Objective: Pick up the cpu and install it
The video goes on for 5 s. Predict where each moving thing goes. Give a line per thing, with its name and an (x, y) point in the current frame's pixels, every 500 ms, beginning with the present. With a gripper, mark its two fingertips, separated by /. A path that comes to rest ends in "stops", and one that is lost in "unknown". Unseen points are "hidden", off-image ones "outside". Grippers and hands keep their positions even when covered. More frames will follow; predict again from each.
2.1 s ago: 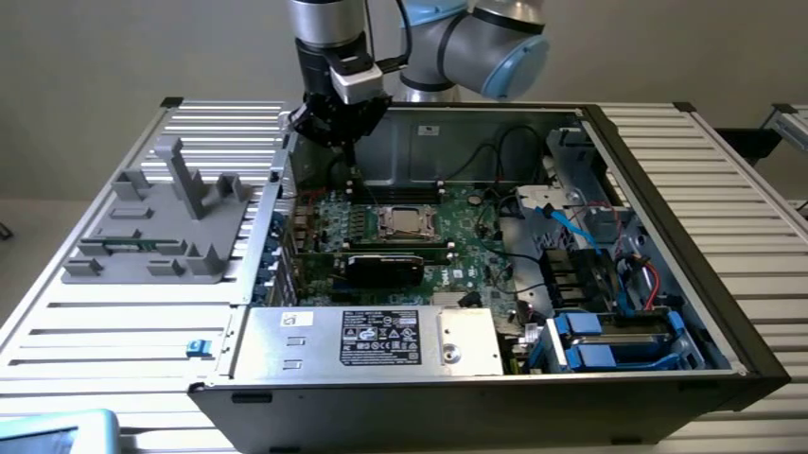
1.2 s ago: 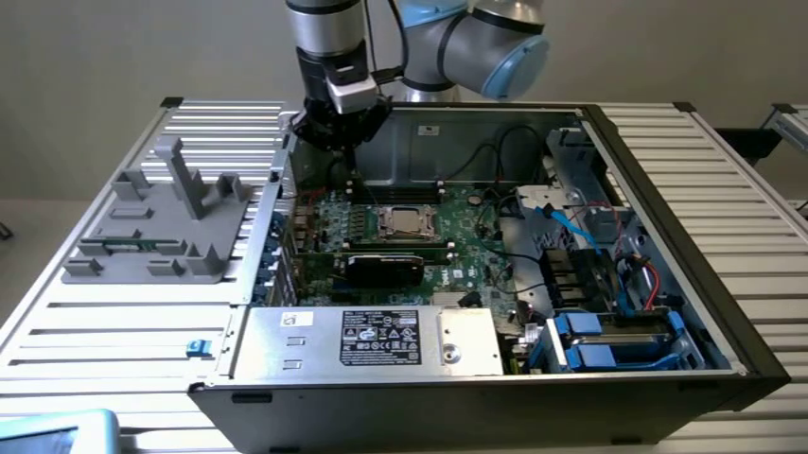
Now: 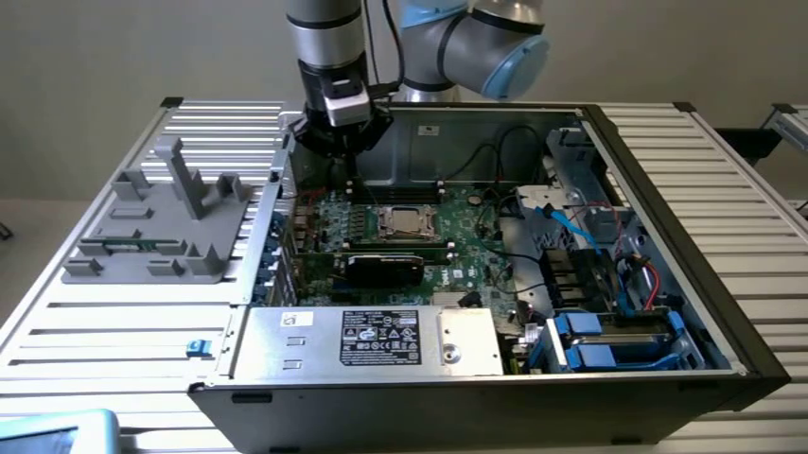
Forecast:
metal CPU socket lever: (370, 193) (370, 193) (370, 193) (371, 193) (371, 193) (374, 193) (378, 192) (382, 192) (386, 192) stops
gripper: (351, 173)/(352, 173) (352, 176)/(353, 176) (352, 179)/(353, 179) (354, 179)/(354, 179) (357, 178)/(357, 178) (363, 177)/(364, 176) (370, 176)/(371, 176) (376, 175)/(377, 175) stops

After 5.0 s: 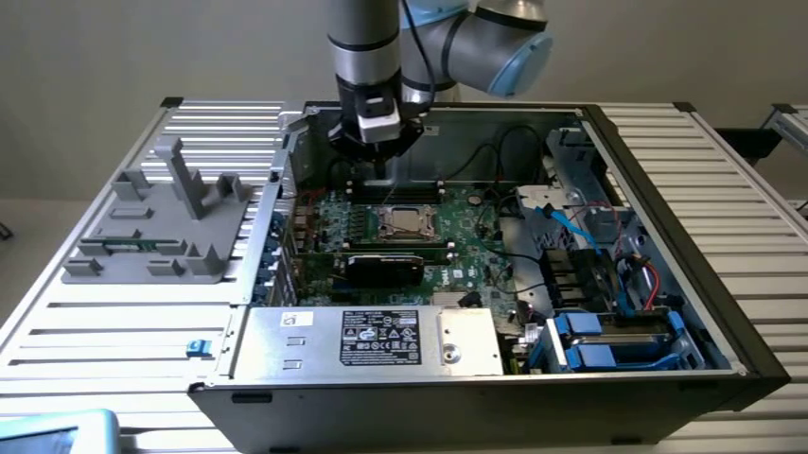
gripper: (380, 176)/(381, 176) (381, 177)/(382, 177) (382, 178)/(383, 178) (381, 178)/(381, 178) (381, 177)/(382, 177) (381, 179)/(382, 179) (383, 181)/(383, 181) (383, 185)/(384, 185) (383, 189)/(384, 189) (384, 192)/(385, 192) (388, 194)/(389, 194)

